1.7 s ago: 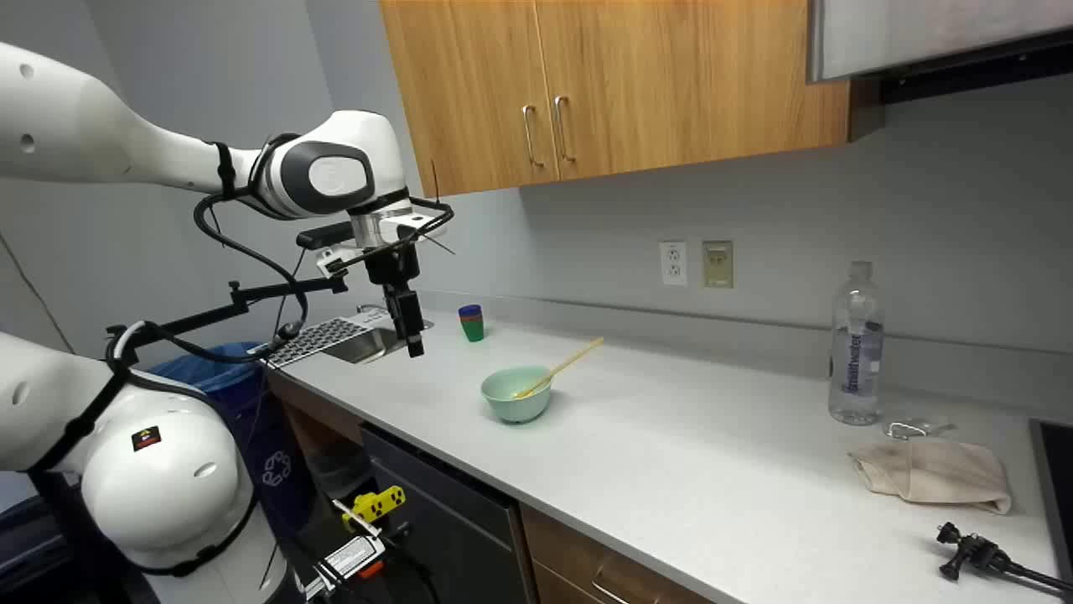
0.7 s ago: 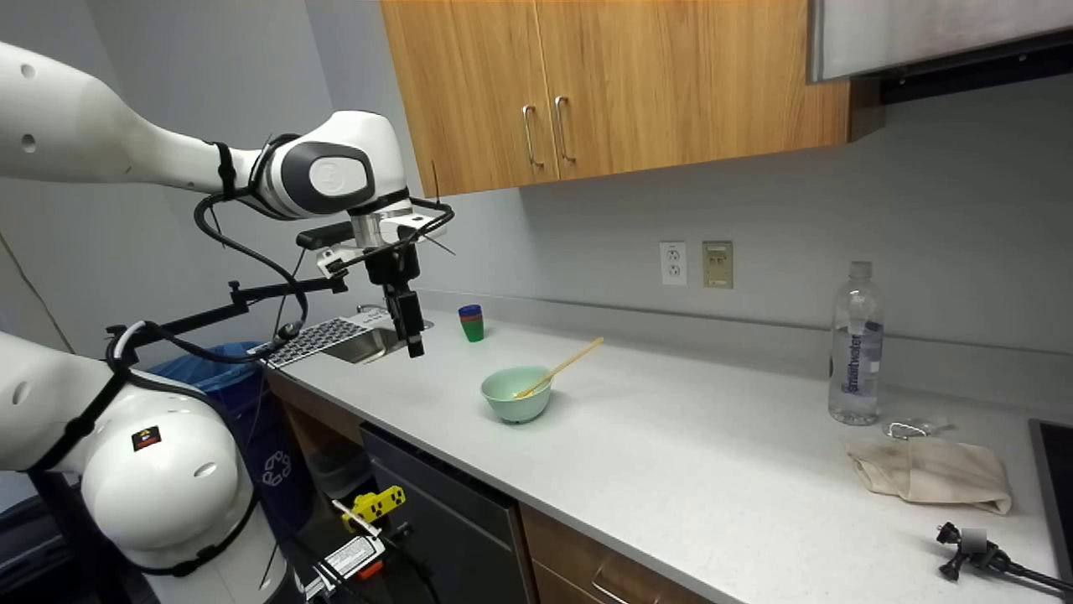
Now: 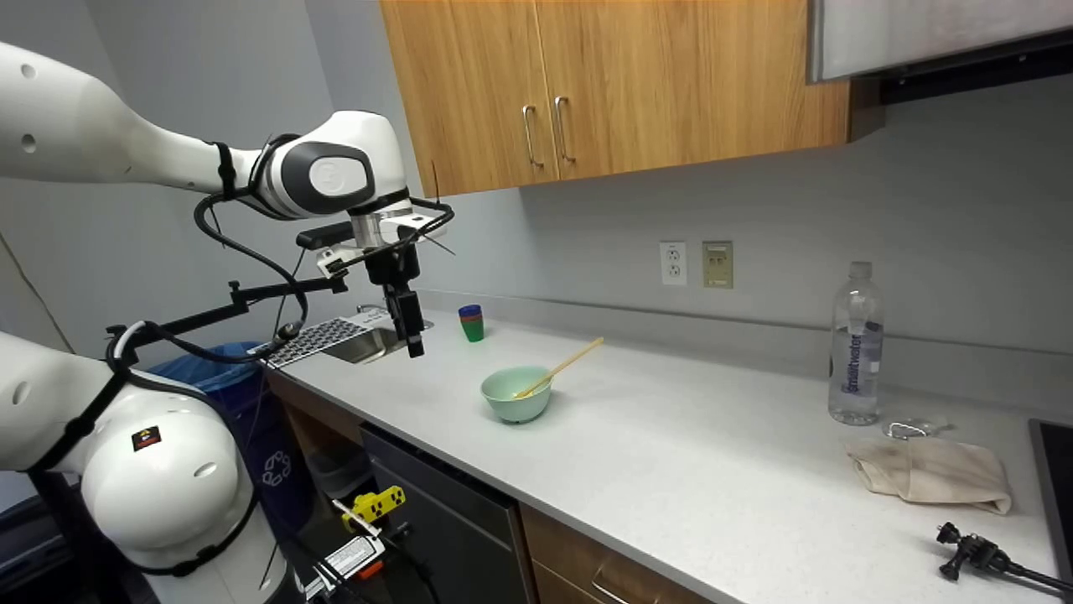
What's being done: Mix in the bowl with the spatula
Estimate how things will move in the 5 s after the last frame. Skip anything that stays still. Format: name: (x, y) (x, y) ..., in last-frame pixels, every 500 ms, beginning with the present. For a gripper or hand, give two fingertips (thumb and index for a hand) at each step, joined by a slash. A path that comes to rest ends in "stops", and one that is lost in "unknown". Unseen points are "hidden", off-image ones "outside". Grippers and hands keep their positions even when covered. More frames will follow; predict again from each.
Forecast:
gripper: (418, 354)/(407, 339) (418, 354)/(407, 339) (418, 354)/(407, 339) (418, 354)/(407, 339) (420, 356)/(409, 341) (445, 347)/(431, 332) (469, 332)/(452, 318) (470, 334)/(453, 320) (470, 335)/(454, 321) (508, 333)/(492, 319) (536, 334)/(523, 318)

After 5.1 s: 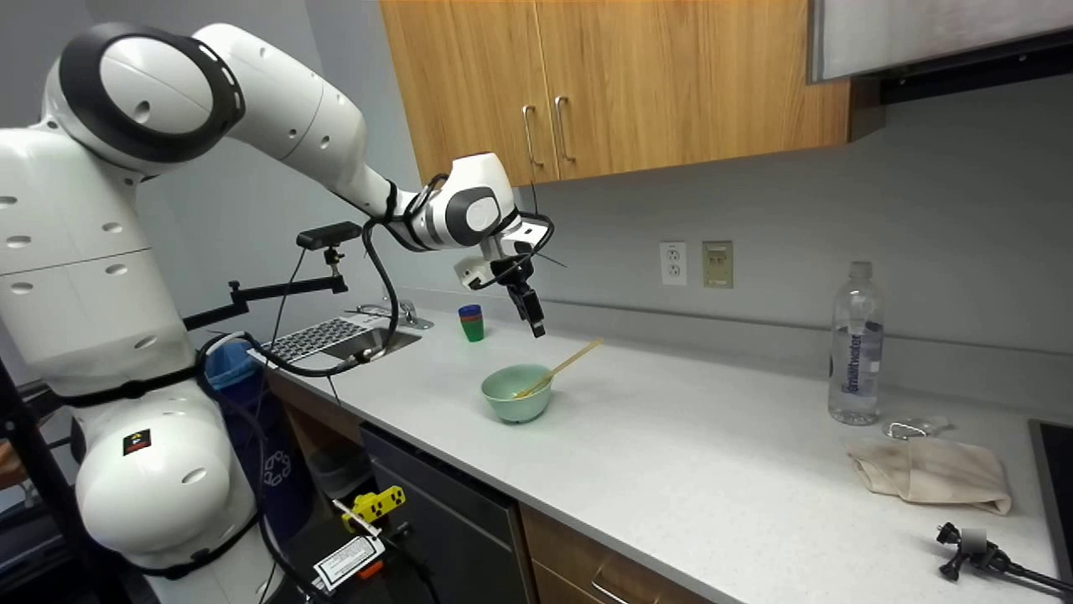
human hand: outside outside (71, 410)/(83, 423) (77, 414)/(89, 431) (69, 414)/(82, 424) (75, 423)/(89, 434) (78, 435)/(92, 446) (77, 425)/(90, 439) (80, 404)/(91, 421) outside outside
gripper: (540, 334)/(527, 318) (543, 337)/(530, 321) (546, 344)/(534, 328) (566, 346)/(553, 327) (568, 350)/(556, 330) (580, 355)/(569, 334) (587, 359)/(576, 338) (603, 358)/(593, 342) (601, 349)/(598, 345) (598, 339)/(597, 338) (585, 324)/(584, 322)

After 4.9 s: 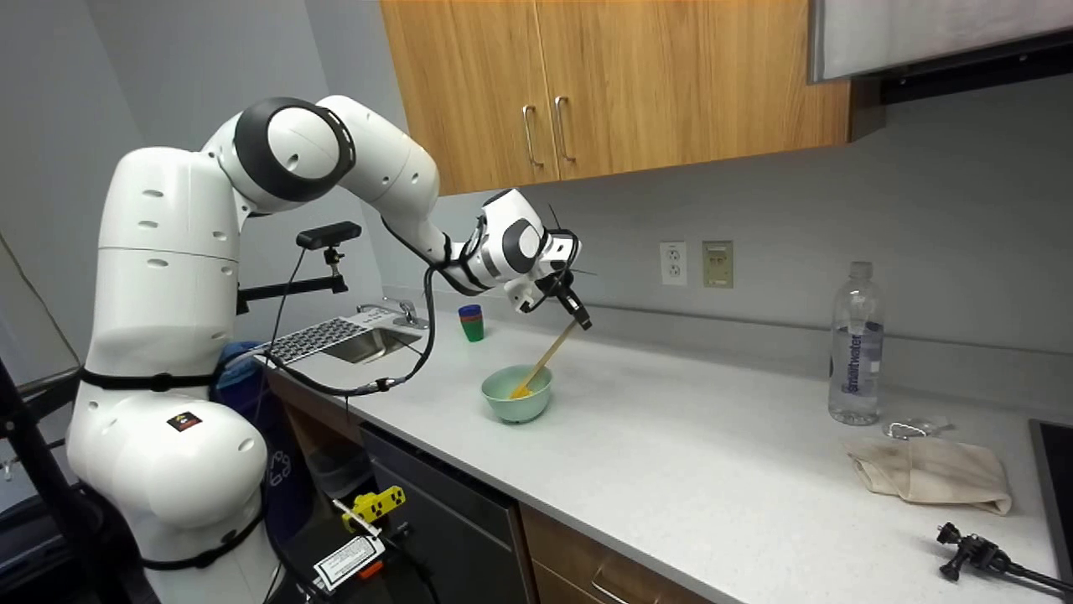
mint green bowl: (516, 394) (502, 395) (493, 396) (492, 396) (491, 396) (494, 396) (497, 396) stops
yellow spatula with wooden handle: (543, 361) (530, 363) (522, 364) (523, 363) (524, 363) (526, 361) (528, 359) (529, 359) (536, 356) (542, 353) (527, 362)
gripper: (588, 327)/(587, 326) (574, 325)/(573, 324) (565, 336)/(564, 334) (577, 323)/(576, 321) (573, 326)/(572, 325) (579, 325)/(578, 324) (579, 307)/(578, 305) (573, 319)/(571, 318) (585, 310)/(584, 309) (589, 305)/(588, 303) (571, 327)/(570, 325)

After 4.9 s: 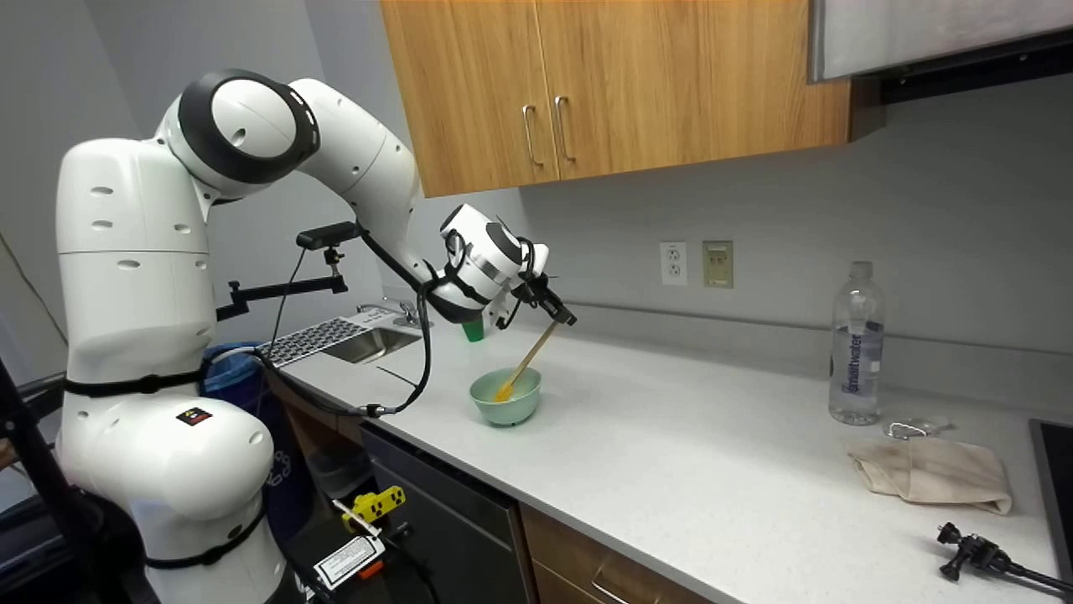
gripper: (573, 322)/(572, 320) (579, 326)/(578, 324) (587, 315)/(585, 313) (574, 329)/(573, 327) (578, 319)/(577, 318) (580, 298)/(578, 296) (577, 298)/(576, 297) (566, 317)/(565, 316) (574, 308)/(572, 307) (574, 299)/(572, 298) (569, 315)/(568, 314)

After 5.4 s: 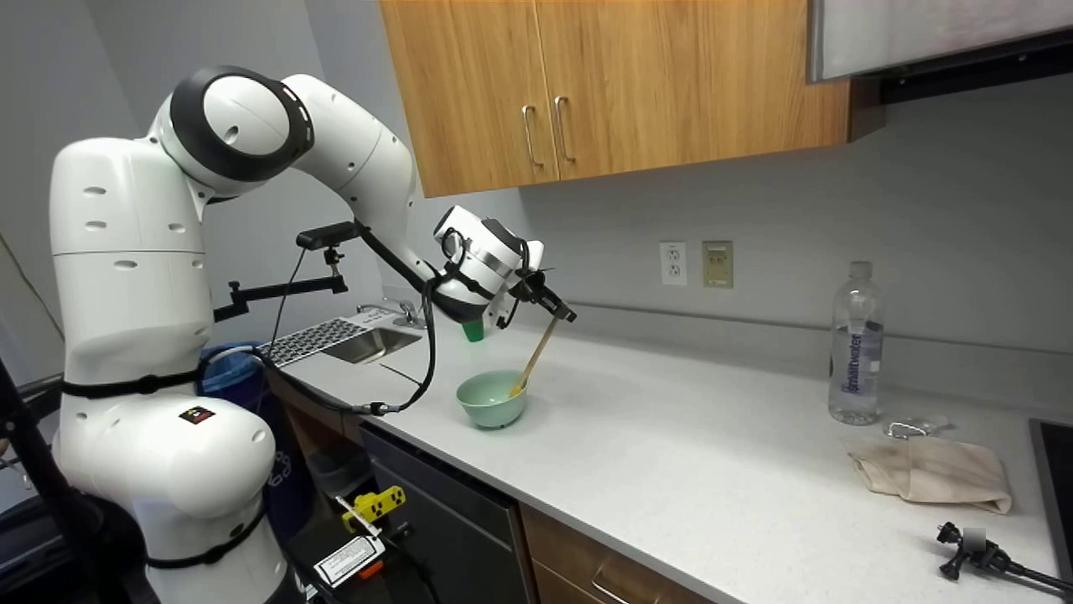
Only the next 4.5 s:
gripper: (573, 318)/(571, 317) (572, 324)/(571, 322) (573, 325)/(571, 323) (564, 329)/(563, 327) (570, 332)/(565, 323) (563, 334)/(551, 313) (543, 333)/(531, 315) (533, 310)/(520, 294) (515, 290)/(501, 274) (511, 289)/(497, 273)

